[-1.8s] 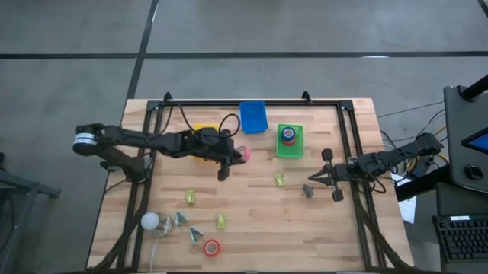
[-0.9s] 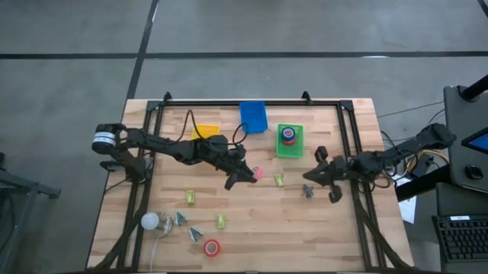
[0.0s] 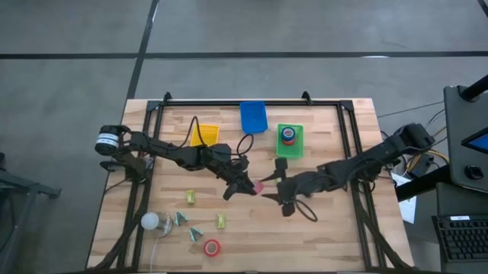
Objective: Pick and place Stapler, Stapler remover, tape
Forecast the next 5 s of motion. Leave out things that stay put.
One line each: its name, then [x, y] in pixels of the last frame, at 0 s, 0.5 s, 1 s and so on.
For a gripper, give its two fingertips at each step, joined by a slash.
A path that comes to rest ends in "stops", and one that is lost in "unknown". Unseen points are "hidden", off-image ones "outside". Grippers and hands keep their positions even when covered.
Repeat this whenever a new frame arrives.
robot's left gripper: [257, 191]/[256, 193] [257, 192]/[256, 194] [257, 185]/[256, 190] [258, 180]/[256, 186] [247, 186]/[246, 193] [223, 185]/[223, 192] [214, 188]/[215, 195] [211, 205]/[209, 213] [210, 228]/[209, 237] [213, 241]/[211, 250] [213, 239]/[212, 249]
robot's right gripper: [262, 194]/[260, 182] [258, 193]/[256, 183] [263, 187]/[262, 181] [284, 160]/[286, 155] [294, 146]/[297, 141] [291, 145]/[293, 140] [291, 144]/[294, 136] [290, 144]/[296, 132] [289, 149]/[294, 138] stops

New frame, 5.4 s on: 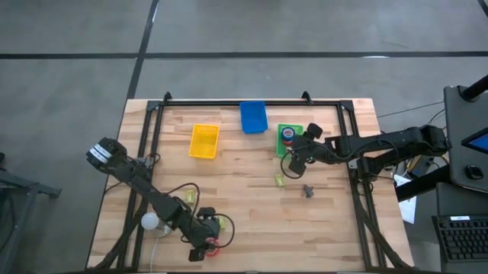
red tape roll: [212, 247] [211, 248] [212, 245] [224, 218] [240, 177] [252, 143] [255, 141] [263, 141] [265, 141] stops
robot's left gripper: [217, 239]/[215, 249] [212, 236]/[211, 245] [212, 239]/[212, 241] [225, 215]/[225, 217] [233, 163]/[235, 165] [246, 135]/[247, 138] [249, 134]/[251, 137] [258, 133]/[259, 136] [259, 134]/[261, 137] [261, 136]/[262, 139] [262, 138]/[263, 141]
robot's right gripper: [288, 150]/[293, 140] [289, 150]/[294, 141] [288, 153]/[293, 143] [282, 167]/[286, 157] [278, 180]/[281, 169] [278, 180]/[281, 169] [277, 168]/[281, 157] [265, 162]/[274, 144] [266, 154]/[275, 139] [265, 149]/[272, 138] [267, 145]/[270, 141]

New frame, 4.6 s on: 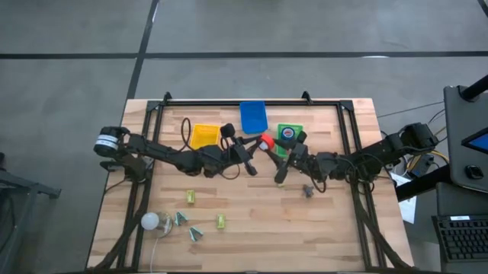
red tape roll: [266, 142] [268, 141] [278, 135] [291, 135] [291, 139] stops
robot's left gripper: [261, 137]/[262, 139] [262, 137]/[264, 142] [260, 134]/[265, 144] [261, 135]/[266, 145] [261, 135]/[266, 145] [261, 135]/[266, 145] [261, 136]/[266, 146] [257, 147]/[261, 157] [225, 173]/[230, 181] [202, 180]/[209, 185] [216, 192]/[221, 198]
robot's right gripper: [266, 148]/[271, 139] [267, 145]/[270, 141] [278, 140]/[281, 136] [294, 142]/[297, 138] [293, 143]/[296, 138] [292, 146]/[296, 138] [281, 156]/[286, 146] [277, 176]/[277, 175] [279, 184]/[279, 184] stops

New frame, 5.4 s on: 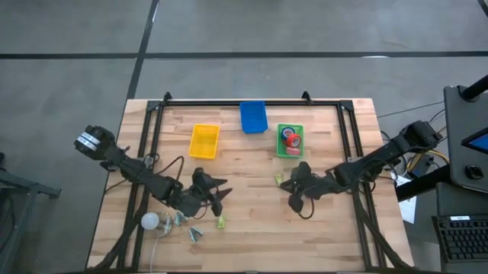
small lime green stapler: [279, 180] [279, 180] hidden hidden hidden hidden [249, 187] [248, 186] [247, 182] [246, 180] [246, 178]
robot's left gripper: [227, 181]/[232, 188] [229, 172]/[234, 180] [228, 173]/[233, 181] [228, 172]/[234, 181] [228, 173]/[233, 181] [232, 180]/[235, 190] [235, 182]/[237, 192] [235, 179]/[237, 189] [239, 177]/[240, 187] [241, 174]/[242, 184] [242, 176]/[242, 180]
robot's right gripper: [280, 187]/[280, 185] [273, 184]/[279, 177] [275, 183]/[282, 175] [277, 185]/[284, 177] [278, 181]/[280, 178] [269, 186]/[270, 184] [255, 192]/[255, 190] [251, 188]/[251, 186] [250, 184]/[251, 182] stops

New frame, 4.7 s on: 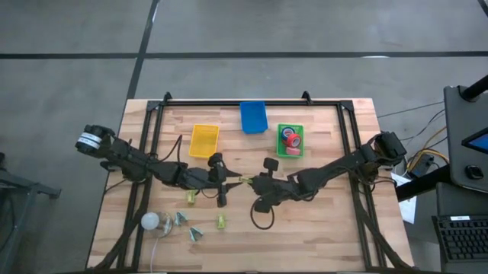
small lime green stapler: [246, 180] [246, 178] [245, 168] [244, 157] [241, 134] [244, 121] [252, 118] [250, 122] stops
robot's left gripper: [241, 175]/[243, 182] [242, 176]/[242, 179] [242, 169]/[243, 171] [240, 159]/[241, 161] [236, 133]/[238, 134] [243, 120]/[245, 122] [249, 117]/[251, 119] [245, 119]/[248, 121] [247, 118]/[254, 123] [246, 147]/[251, 156] [228, 180]/[229, 190]
robot's right gripper: [249, 182]/[250, 180] [248, 181]/[249, 179] [248, 175]/[249, 171] [260, 163]/[265, 154] [266, 173]/[271, 163] [270, 179]/[275, 169] [273, 181]/[278, 171] [273, 180]/[278, 170] [273, 180]/[278, 170] [275, 187]/[280, 177] [275, 189]/[280, 179]

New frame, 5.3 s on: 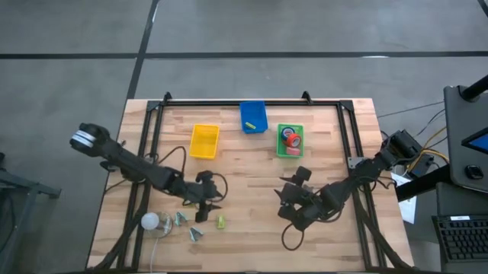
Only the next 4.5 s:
small lime green stapler: [221, 221] [221, 221] [221, 221] [222, 219] [224, 216] [227, 211] [238, 199] [246, 192] stops
robot's left gripper: [222, 197]/[221, 207] [223, 211]/[221, 226] [220, 214]/[219, 230] [220, 213]/[219, 229] [221, 213]/[219, 227] [229, 201]/[230, 214] [239, 189]/[242, 200] [244, 185]/[247, 196] stops
robot's right gripper: [275, 189]/[280, 178] [275, 189]/[280, 178] [275, 189]/[280, 178] [275, 189]/[280, 179] [274, 188]/[279, 178] [265, 196]/[270, 185] [255, 196]/[259, 185] [249, 194]/[252, 184] [248, 195]/[249, 186] [248, 190]/[248, 188]

